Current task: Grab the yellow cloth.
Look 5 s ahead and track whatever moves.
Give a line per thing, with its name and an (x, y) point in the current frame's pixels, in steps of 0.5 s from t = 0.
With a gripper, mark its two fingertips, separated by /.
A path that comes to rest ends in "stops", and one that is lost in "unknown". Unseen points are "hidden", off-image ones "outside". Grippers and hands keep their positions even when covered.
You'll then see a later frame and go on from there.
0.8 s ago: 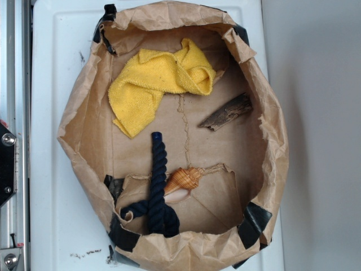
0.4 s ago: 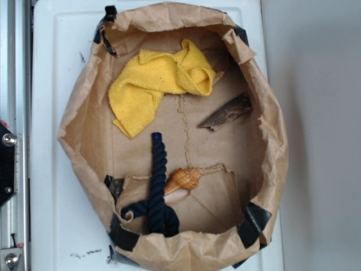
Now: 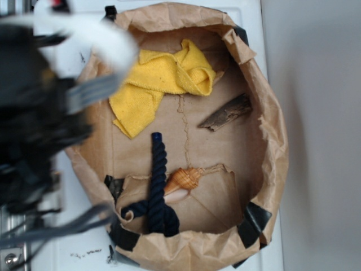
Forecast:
yellow cloth: (156, 82) (156, 82) (156, 82) (156, 82) (157, 80) (157, 79) (156, 79) (157, 78) (159, 78) (157, 81) (146, 83)
black robot gripper: (37, 183)/(39, 102) (93, 171)/(96, 89) (126, 164)/(130, 82) (157, 145)/(160, 66) (177, 124)/(183, 52) (179, 115)/(185, 47) (182, 106)/(186, 43) (183, 102)/(188, 43) (183, 101)/(191, 46) (182, 91)/(188, 57) (171, 78)/(174, 64)

